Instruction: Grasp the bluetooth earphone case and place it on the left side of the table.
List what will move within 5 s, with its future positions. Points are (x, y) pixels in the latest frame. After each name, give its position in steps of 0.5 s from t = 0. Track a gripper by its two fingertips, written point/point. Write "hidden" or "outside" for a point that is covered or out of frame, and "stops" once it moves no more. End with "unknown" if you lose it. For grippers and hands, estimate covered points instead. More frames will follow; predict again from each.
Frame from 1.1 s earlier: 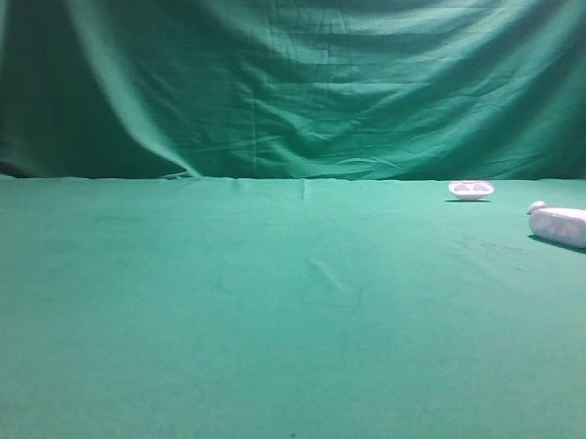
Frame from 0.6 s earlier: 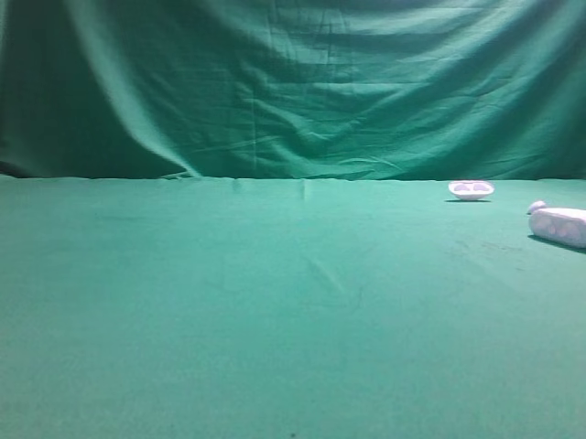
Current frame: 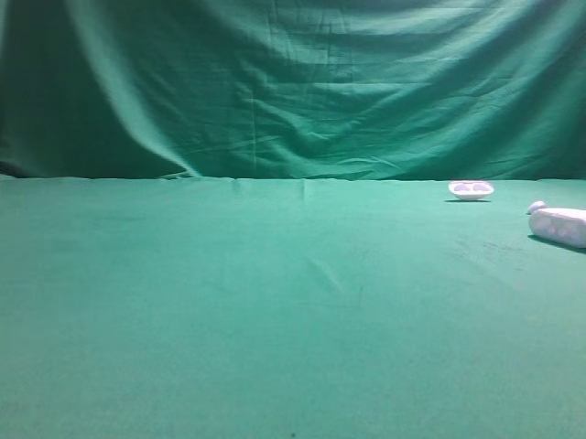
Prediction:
white earphone case: (562, 227) (562, 227) (562, 227) (562, 227) (561, 227) (555, 228) (506, 169) (245, 101) (66, 173) (24, 214) (22, 217)
black robot gripper: outside outside outside outside (533, 176)/(584, 168) (543, 229)/(584, 217) (493, 179)/(542, 172) (229, 107)/(280, 108) (44, 184)/(106, 182) outside outside

